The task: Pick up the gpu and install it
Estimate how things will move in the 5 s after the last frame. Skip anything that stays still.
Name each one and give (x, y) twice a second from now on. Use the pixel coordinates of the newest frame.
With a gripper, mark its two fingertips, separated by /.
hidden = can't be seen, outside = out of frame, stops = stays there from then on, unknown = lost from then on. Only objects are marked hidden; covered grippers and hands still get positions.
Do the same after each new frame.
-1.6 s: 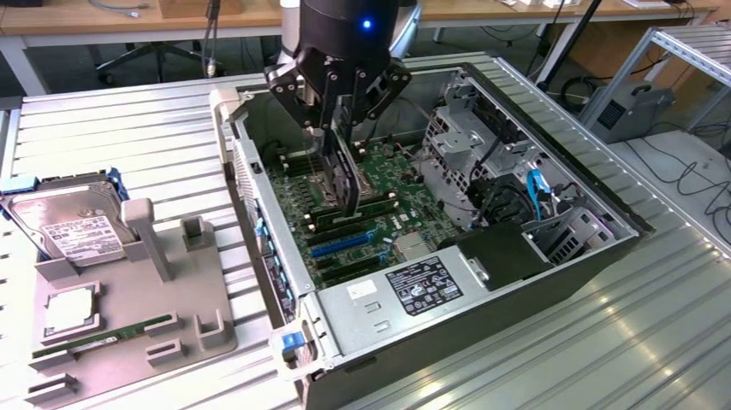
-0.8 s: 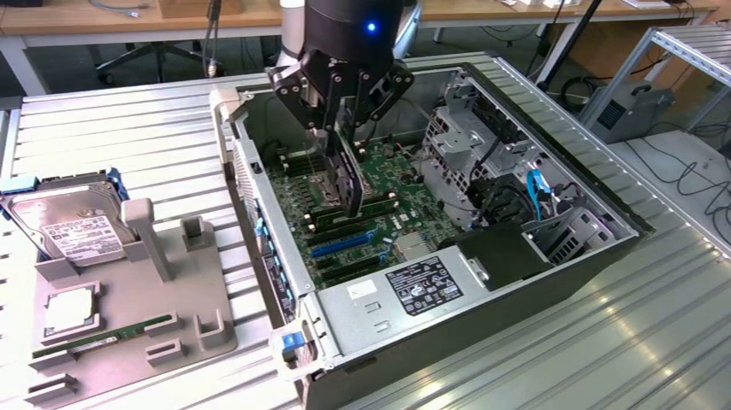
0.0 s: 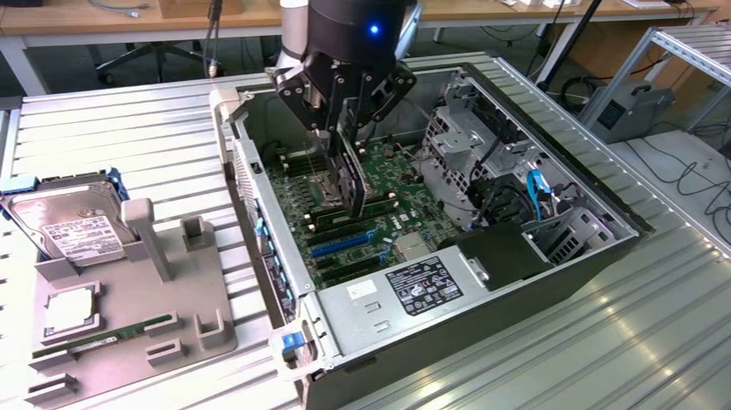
graphics card: (342, 171) (344, 171) (346, 171) (349, 171) (350, 171) (352, 171) (354, 171) (355, 171) (357, 171) stops
black two-finger gripper: (333, 156)/(344, 154) (336, 157)/(346, 154) (338, 157)/(348, 155) (340, 157)/(350, 155) (342, 158)/(352, 155) (344, 158)/(354, 156) (346, 158)/(356, 156) (347, 158)/(358, 156) stops

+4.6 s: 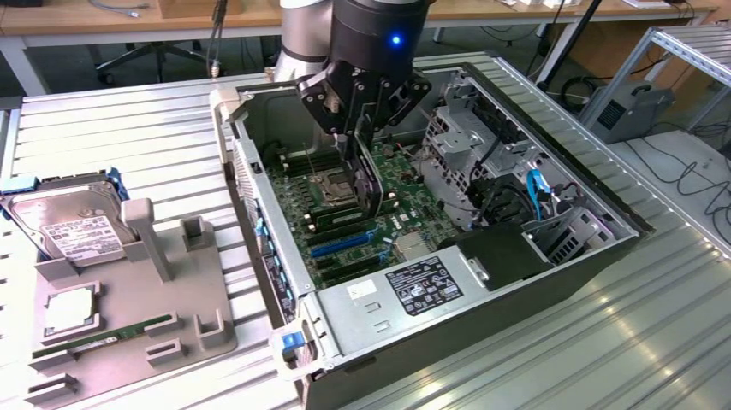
graphics card: (360, 171) (362, 171) (364, 171) (365, 171) (367, 171) (370, 171) (372, 171) stops
black two-finger gripper: (351, 159)/(361, 157) (353, 159)/(363, 157) (354, 159)/(365, 157) (356, 159)/(367, 157) (358, 159)/(369, 157) (361, 160)/(371, 158) (363, 161)/(373, 158) stops

